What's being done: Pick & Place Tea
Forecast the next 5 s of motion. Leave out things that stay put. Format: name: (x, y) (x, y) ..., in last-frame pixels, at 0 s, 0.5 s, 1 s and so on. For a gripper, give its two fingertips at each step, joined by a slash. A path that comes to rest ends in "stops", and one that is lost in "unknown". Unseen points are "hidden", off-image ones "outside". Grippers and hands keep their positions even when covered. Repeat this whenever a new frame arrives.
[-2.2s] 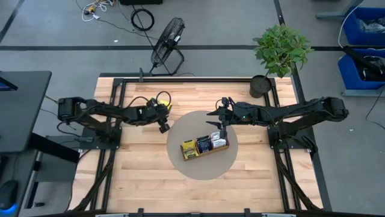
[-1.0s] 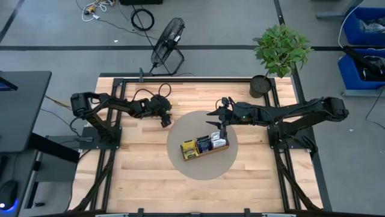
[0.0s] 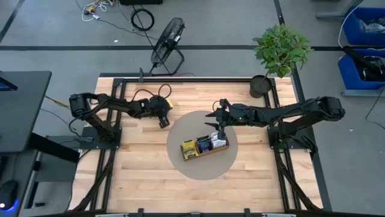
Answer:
yellow tea bag: (167, 104) (168, 108) (168, 108) (168, 108) (169, 108) (170, 107) (172, 110) (174, 113) (176, 115) stops
robot's left gripper: (167, 114)/(167, 114) (169, 116)/(169, 116) (165, 111)/(167, 118) (165, 109)/(166, 118) (166, 115)/(167, 116) (168, 115)/(168, 115) (170, 116)/(170, 116) (172, 118)/(172, 118) (175, 119)/(175, 119) stops
robot's right gripper: (205, 123)/(205, 116) (205, 123)/(205, 116) (205, 123)/(205, 116) (204, 123)/(205, 116) (204, 122)/(204, 115) (204, 122)/(204, 115) (202, 124)/(202, 117) (197, 124)/(197, 116) (191, 125)/(191, 116) (185, 122)/(184, 114) (186, 120)/(185, 112)

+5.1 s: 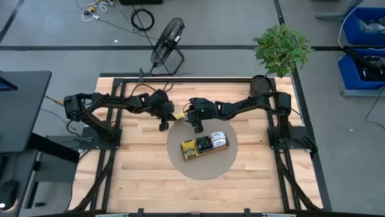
yellow tea bag: (179, 116) (179, 116) (180, 117) (180, 117) (180, 116) (181, 115) (181, 115) (179, 113) (183, 125) (185, 134) (187, 141)
robot's left gripper: (176, 120)/(176, 120) (176, 121)/(176, 121) (177, 120)/(177, 120) (179, 116)/(178, 120) (178, 111)/(177, 118) (180, 112)/(179, 118) (179, 114)/(179, 114) (176, 113)/(176, 113) (179, 124)/(179, 124) (182, 133)/(182, 133) (182, 142)/(182, 142)
robot's right gripper: (185, 120)/(184, 112) (185, 121)/(184, 115) (185, 118)/(185, 117) (188, 117)/(188, 117) (188, 115)/(188, 115) (187, 114)/(187, 114) (186, 116)/(185, 115) (192, 116)/(191, 110) (207, 111)/(207, 105) (216, 112)/(216, 105) (215, 114)/(216, 107)

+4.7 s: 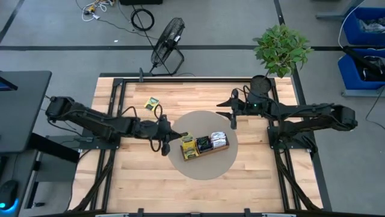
yellow tea bag: (186, 137) (187, 143) (191, 143) (190, 145) (189, 147) stops
robot's left gripper: (182, 136)/(182, 136) (185, 145)/(185, 145) (188, 147)/(188, 147) (186, 147)/(186, 147) (186, 149)/(186, 149) (187, 149)/(188, 153) (184, 140)/(185, 147) (169, 125)/(170, 131) (157, 119)/(158, 125) (152, 110)/(153, 117) (151, 104)/(153, 113)
robot's right gripper: (216, 112)/(216, 106) (215, 114)/(215, 108) (215, 117)/(215, 111) (215, 118)/(215, 111) (215, 118)/(215, 111) (215, 118)/(215, 111) (215, 118)/(216, 112) (215, 118)/(216, 112) (216, 120)/(216, 113) stops

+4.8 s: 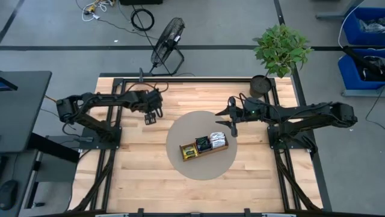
yellow tea bag with green label: hidden hidden hidden hidden hidden (164, 114) (175, 119) (180, 121) (181, 122) (182, 123) (184, 123)
robot's left gripper: (151, 105)/(153, 114) (151, 105)/(153, 114) (150, 104)/(152, 112) (151, 109)/(151, 111) (156, 111)/(156, 111) (164, 119)/(164, 119) (175, 124)/(175, 124) (179, 125)/(179, 125) (179, 127)/(179, 127) (180, 127)/(180, 127) (183, 127)/(183, 127)
robot's right gripper: (215, 122)/(215, 115) (215, 122)/(215, 115) (215, 122)/(215, 115) (215, 122)/(215, 115) (215, 122)/(215, 115) (215, 122)/(215, 115) (211, 124)/(210, 117) (198, 123)/(197, 117) (189, 125)/(187, 119) (187, 126)/(185, 120) (187, 123)/(186, 123)

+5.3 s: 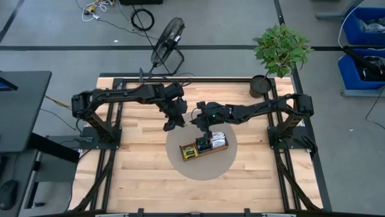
yellow tea bag with green label: (186, 124) (189, 119) (190, 115) (190, 113) (190, 112) (189, 111) (189, 111) (191, 112) (190, 118) (188, 131) (187, 138)
robot's left gripper: (184, 123)/(183, 126) (185, 105)/(185, 108) (178, 103)/(179, 106) (177, 112)/(177, 114) (179, 111)/(180, 119) (181, 105)/(183, 115) (186, 106)/(187, 113) (187, 110)/(187, 111) (186, 118)/(186, 118) (185, 131)/(185, 131) (184, 139)/(184, 139)
robot's right gripper: (190, 123)/(190, 122) (192, 119)/(192, 119) (196, 114)/(196, 114) (195, 113)/(195, 113) (194, 111)/(194, 111) (194, 111)/(194, 111) (195, 110)/(195, 110) (194, 111)/(194, 111) (202, 115)/(202, 107) (214, 109)/(216, 101) (216, 109)/(218, 101)

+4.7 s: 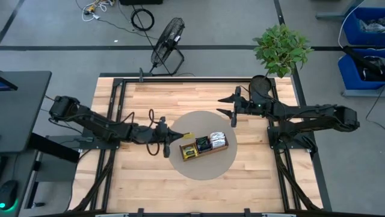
yellow tea bag with green label: (187, 136) (187, 140) (187, 144) (186, 146) stops
robot's left gripper: (183, 135)/(183, 135) (187, 143)/(187, 143) (187, 146)/(187, 146) (186, 148)/(186, 148) (186, 145)/(187, 151) (189, 139)/(190, 146) (171, 129)/(171, 137) (161, 125)/(162, 133) (156, 123)/(157, 130) (149, 119)/(150, 126) (148, 120)/(149, 127)
robot's right gripper: (216, 109)/(218, 101) (216, 109)/(218, 101) (217, 109)/(218, 101) (217, 109)/(218, 101) (217, 109)/(218, 101) (216, 113)/(217, 105) (219, 121)/(219, 115) (224, 127)/(223, 122) (231, 129)/(231, 123) (236, 130)/(235, 124) (241, 132)/(239, 127)

